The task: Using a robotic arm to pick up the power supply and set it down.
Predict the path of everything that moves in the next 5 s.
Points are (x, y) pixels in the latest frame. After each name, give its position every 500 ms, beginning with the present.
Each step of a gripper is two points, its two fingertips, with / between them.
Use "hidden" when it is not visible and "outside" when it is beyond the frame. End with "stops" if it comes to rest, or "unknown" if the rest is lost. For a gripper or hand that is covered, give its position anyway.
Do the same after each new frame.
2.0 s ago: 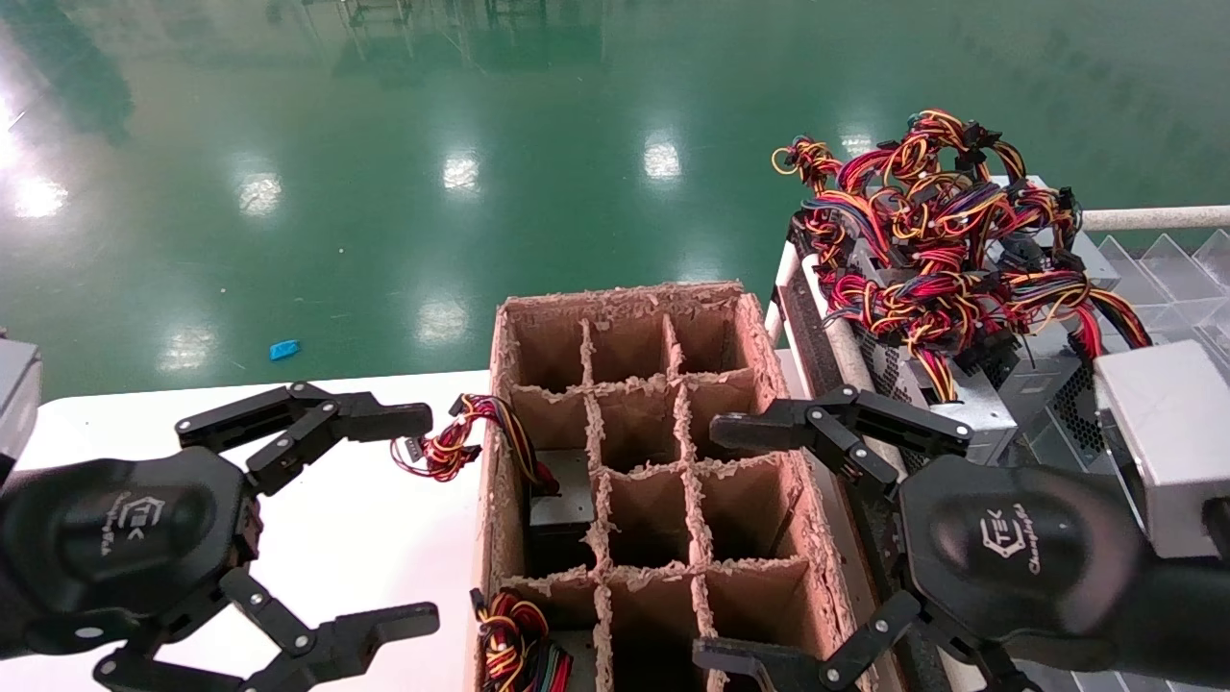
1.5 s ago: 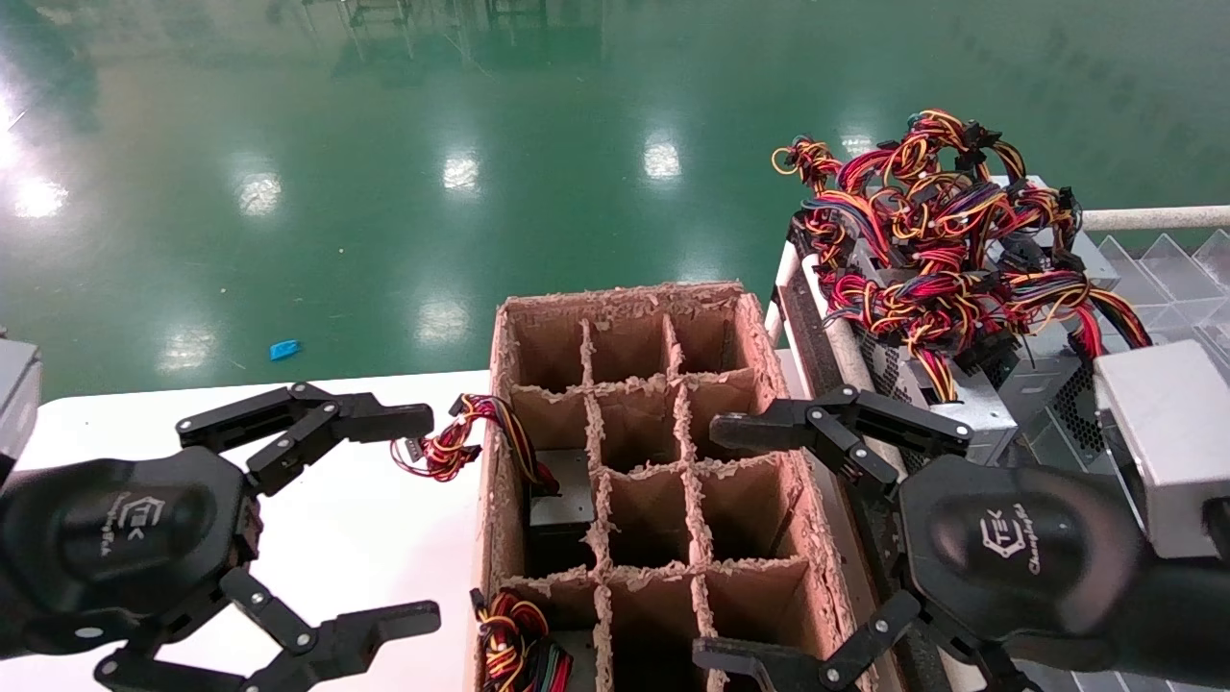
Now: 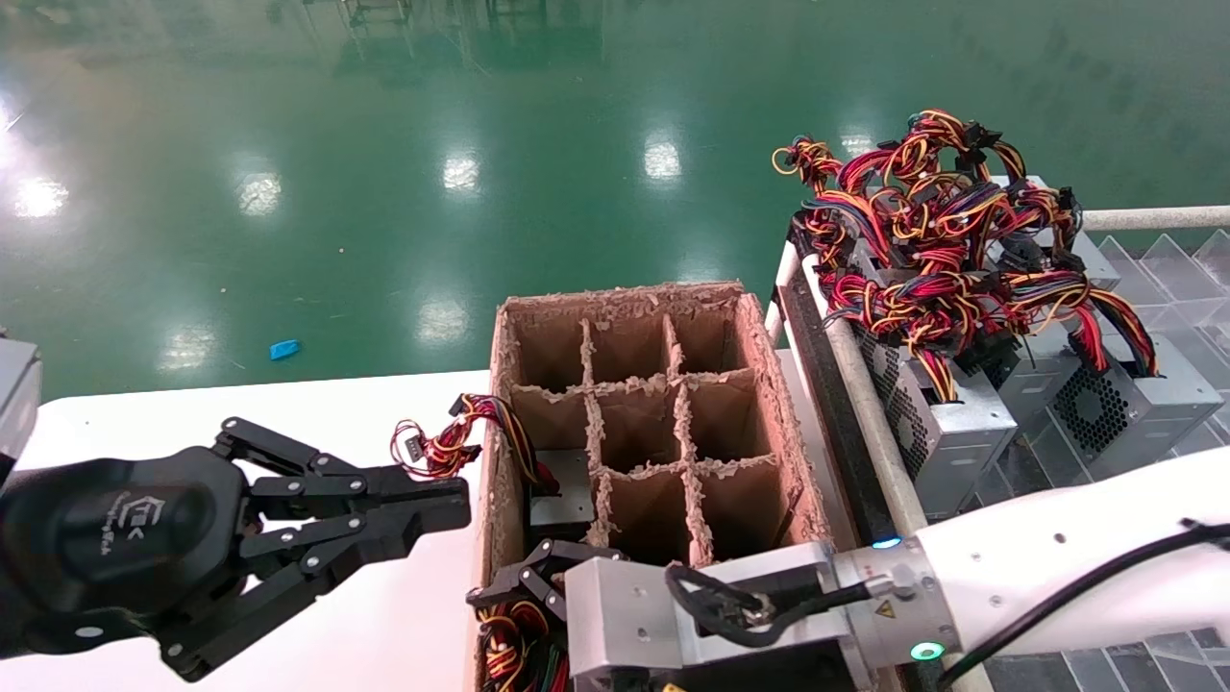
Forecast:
grey power supply with coloured cables: (532, 665) (542, 661) (542, 661) (542, 660) (544, 657) (549, 653) (552, 658) (556, 657) (556, 622) (557, 540) (565, 417)
robot's right gripper: outside/(506, 649) outside/(524, 621) outside/(549, 597) outside/(558, 592) outside/(559, 591) (549, 683)/(554, 600) (562, 651)/(564, 619) (559, 620)/(559, 596) (544, 550)/(541, 526) (529, 408)/(523, 383) (542, 283)/(532, 251)

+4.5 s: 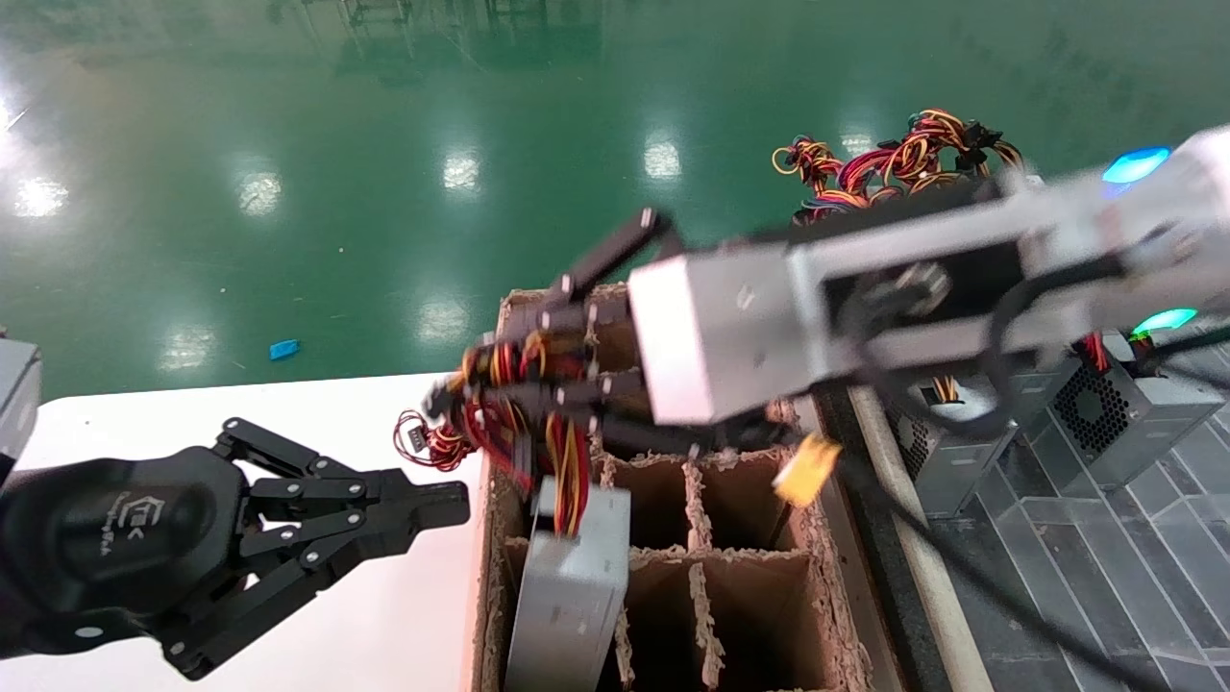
grey power supply with coloured cables: (557, 540) (565, 417) (634, 471) (775, 443) (911, 469) (997, 487) (1051, 489) (1110, 494) (1107, 512) (1055, 517) (1013, 499)
robot's right gripper: (529, 408)/(523, 383) (542, 283)/(532, 251) (629, 260)/(616, 222) (833, 271)/(824, 229) (1026, 301)/(1021, 264) (1151, 340)/(1150, 307) outside outside outside (1191, 411)/(1185, 388) (1092, 393)/(1087, 373)

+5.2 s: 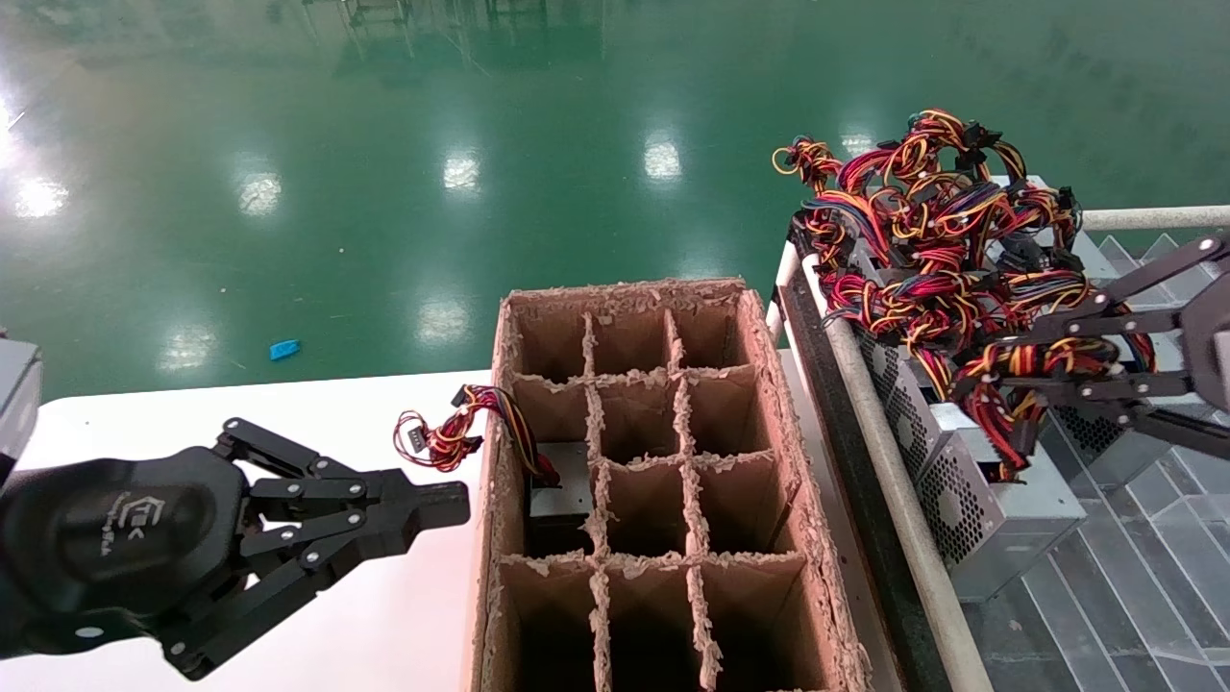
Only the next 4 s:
grey power supply with coloured cables: (999, 490) (991, 497) (983, 503) (974, 509) stops
robot's left gripper: (471, 511)/(470, 502) (471, 511)/(470, 502) (471, 511)/(470, 502) (471, 511)/(470, 502) (471, 511)/(470, 501) (470, 528)/(468, 486) (460, 570)/(455, 453) (442, 608)/(436, 430) (435, 618)/(430, 424)
robot's right gripper: (1061, 390)/(1057, 370) (1013, 411)/(1009, 391) (1017, 417)/(1011, 383) (1005, 433)/(998, 350) (912, 503)/(898, 370) (817, 572)/(804, 415) (752, 631)/(748, 459) (746, 663)/(747, 484) (748, 665)/(750, 486)

